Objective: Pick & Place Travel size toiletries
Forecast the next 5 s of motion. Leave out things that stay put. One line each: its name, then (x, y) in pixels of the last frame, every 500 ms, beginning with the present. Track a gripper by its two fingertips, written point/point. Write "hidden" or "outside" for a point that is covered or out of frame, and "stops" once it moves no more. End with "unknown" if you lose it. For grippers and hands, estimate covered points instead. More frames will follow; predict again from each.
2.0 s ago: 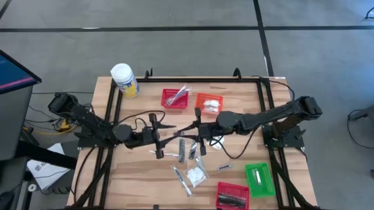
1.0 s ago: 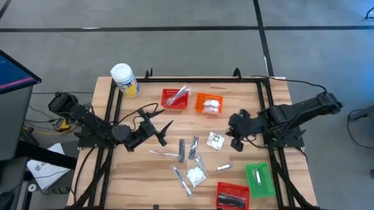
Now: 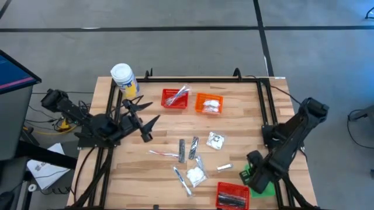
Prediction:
wrapped black comb: (182, 151) (182, 151) (182, 151) (182, 151) (182, 151) (182, 151) (182, 151) (182, 151) (181, 149) (181, 144) (180, 139)
robot's left gripper: (153, 103)/(160, 114) (151, 120)/(155, 135) (151, 121)/(154, 135) (151, 120)/(154, 135) (152, 121)/(155, 136) (152, 121)/(155, 136) (157, 115)/(160, 128) (167, 129)/(167, 129) stops
robot's right gripper: (254, 175)/(257, 174) (259, 175)/(261, 174) (257, 175)/(262, 173) (253, 171)/(262, 165) (237, 158)/(243, 150) (216, 144)/(219, 134) (199, 145)/(199, 136) (187, 145)/(187, 145) (183, 149)/(183, 149) (180, 149)/(180, 149) (181, 137)/(181, 137)

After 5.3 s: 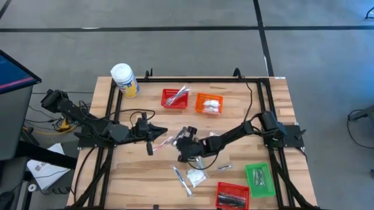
wrapped black comb: (179, 136) (181, 141) (182, 146) (183, 150) (181, 153) (179, 150) (178, 147) (178, 146) stops
robot's left gripper: (168, 129)/(168, 129) (168, 129)/(168, 129) (168, 129)/(168, 129) (168, 129)/(168, 129) (169, 128)/(169, 128) (169, 128)/(169, 128) (169, 131)/(169, 131) (171, 143)/(171, 144) (166, 141)/(166, 141) (168, 139)/(168, 139) (170, 141)/(170, 141)
robot's right gripper: (177, 139)/(177, 139) (184, 130)/(184, 130) (187, 141)/(187, 141) (180, 150)/(180, 150) (181, 158)/(181, 158) (178, 155)/(178, 155) (174, 150)/(174, 150) (173, 150)/(173, 150) (174, 149)/(174, 149) (178, 148)/(178, 148) (179, 150)/(179, 150)

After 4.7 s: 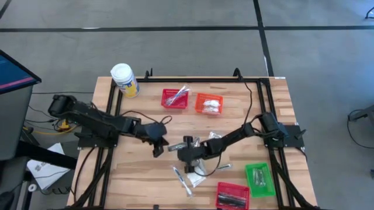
wrapped black comb: (178, 146) (177, 142) (179, 141) (181, 140) (180, 139) (177, 136) stops
robot's left gripper: (169, 144)/(169, 144) (171, 139)/(171, 139) (173, 136)/(173, 136) (175, 149)/(175, 151) (174, 145)/(174, 145) (168, 139)/(168, 139) stops
robot's right gripper: (178, 154)/(178, 154) (179, 142)/(179, 142) (179, 146)/(179, 146) (181, 145)/(181, 145) (180, 143)/(180, 143) (180, 142)/(180, 142) (174, 146)/(174, 146) (178, 136)/(178, 135) (177, 133)/(178, 126) stops

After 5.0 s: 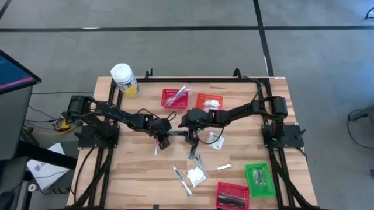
robot's left gripper: (168, 137)/(168, 137) (168, 138)/(168, 138) (164, 140)/(165, 140) (165, 140)/(165, 140) (165, 140)/(165, 140) (167, 140)/(167, 140) (172, 141)/(172, 141) (174, 140)/(174, 140) stops
robot's right gripper: (177, 134)/(178, 127) (177, 136)/(178, 130) (177, 136)/(178, 130) (177, 133)/(178, 128) (178, 132)/(180, 126) (180, 134)/(182, 127) (182, 135)/(184, 129) (184, 137)/(186, 131) (184, 143)/(186, 137) (184, 141)/(185, 136) (186, 137)/(186, 136)

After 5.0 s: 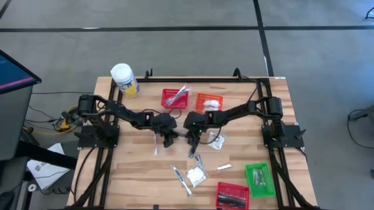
wrapped black comb: (180, 135) (179, 136) (182, 135) (198, 148) (219, 173) (228, 187) (226, 191) (230, 197) stops
robot's left gripper: (175, 138)/(175, 138) (174, 144)/(174, 144) (163, 140)/(163, 140) (164, 140)/(164, 140) (165, 134)/(165, 134) (166, 128)/(166, 128) (166, 131)/(166, 131) (166, 132)/(166, 132) (166, 131)/(166, 132) (165, 136)/(165, 136) (175, 139)/(175, 139)
robot's right gripper: (186, 137)/(186, 136) (183, 137)/(183, 137) (187, 136)/(187, 136) (201, 144)/(201, 143) (228, 177)/(228, 176) (234, 192)/(234, 192) (227, 188)/(227, 188) (235, 201)/(235, 201) (237, 197)/(238, 193) (223, 175)/(223, 168) (211, 163)/(210, 158)

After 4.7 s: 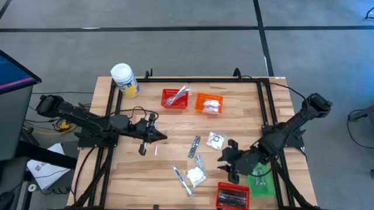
robot's left gripper: (167, 138)/(167, 138) (181, 144)/(181, 144) (191, 149)/(191, 149) (195, 148)/(195, 148) (196, 151)/(196, 151) (198, 146)/(198, 146) stops
robot's right gripper: (218, 168)/(218, 161) (207, 157)/(207, 153) (195, 143)/(195, 143) (199, 142)/(199, 142) (199, 142)/(199, 142) (201, 135)/(201, 135) (217, 133)/(217, 132) (222, 138)/(227, 133) (224, 137)/(228, 132) (225, 134)/(225, 134) (219, 132)/(219, 132)

